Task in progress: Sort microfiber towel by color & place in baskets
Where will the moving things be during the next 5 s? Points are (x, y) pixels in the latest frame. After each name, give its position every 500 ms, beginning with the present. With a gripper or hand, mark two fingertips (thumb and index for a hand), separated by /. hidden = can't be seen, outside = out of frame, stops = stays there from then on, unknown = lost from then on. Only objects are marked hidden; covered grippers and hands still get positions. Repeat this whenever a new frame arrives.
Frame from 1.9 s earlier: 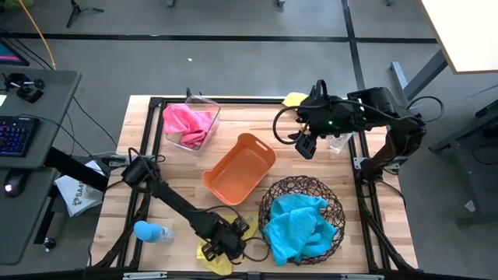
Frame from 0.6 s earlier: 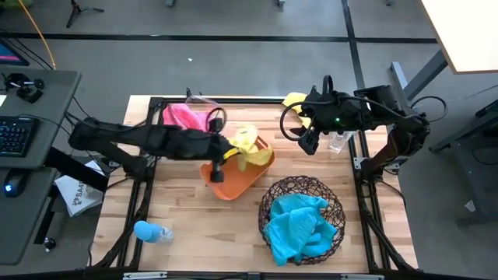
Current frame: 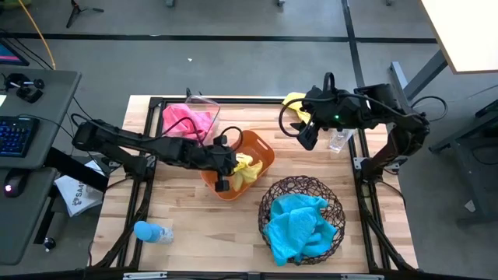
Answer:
yellow microfiber towel: (244, 170) (235, 170) stops
yellow microfiber towel: (310, 111) (310, 111) (310, 111) (311, 112) (312, 113) (312, 114) (310, 116) (297, 125) (274, 143) (252, 161) (238, 172)
robot's left gripper: (241, 163)/(241, 165) (232, 153)/(233, 167) (234, 139)/(234, 153) (220, 104)/(224, 114) (211, 90)/(216, 100) (208, 83)/(212, 93) (206, 79)/(210, 88) (190, 65)/(194, 76) (189, 61)/(194, 69) (199, 78)/(197, 89) (200, 91)/(197, 104)
robot's right gripper: (291, 125)/(300, 111) (292, 108)/(304, 98) (282, 96)/(294, 89) (283, 96)/(293, 89) (291, 112)/(301, 107) (298, 121)/(310, 118) (301, 126)/(307, 124) (291, 108)/(291, 108) (251, 138)/(251, 138) (239, 159)/(240, 157) (242, 153)/(247, 145)

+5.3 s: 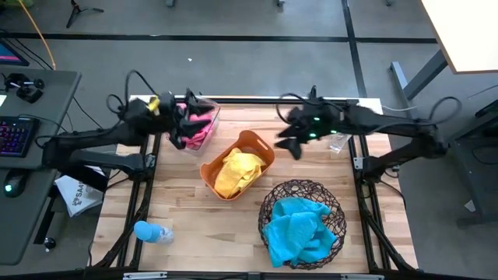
robot's left gripper: (213, 106)/(210, 118) (202, 129)/(202, 129) (193, 137)/(193, 137) (194, 141)/(194, 141) (199, 146)/(199, 146) (202, 149)/(202, 149) (202, 149)/(202, 149) (202, 149)/(202, 149) (196, 150)/(196, 150) (196, 161)/(196, 161) (196, 161)/(196, 161)
robot's right gripper: (271, 145)/(274, 136) (307, 147)/(307, 146) (313, 139)/(313, 139) (311, 149)/(311, 149) (324, 168)/(324, 168) (321, 174)/(321, 174) (314, 172)/(314, 172) stops

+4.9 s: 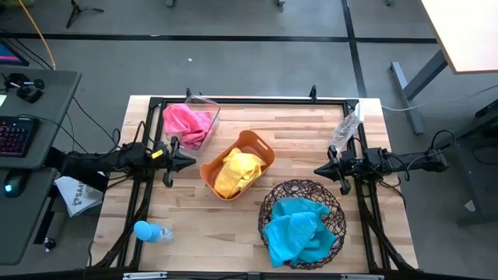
human hand: outside outside outside outside outside outside (2, 196)/(15, 184) (1, 184)/(14, 172) (0, 181)/(10, 170) stops

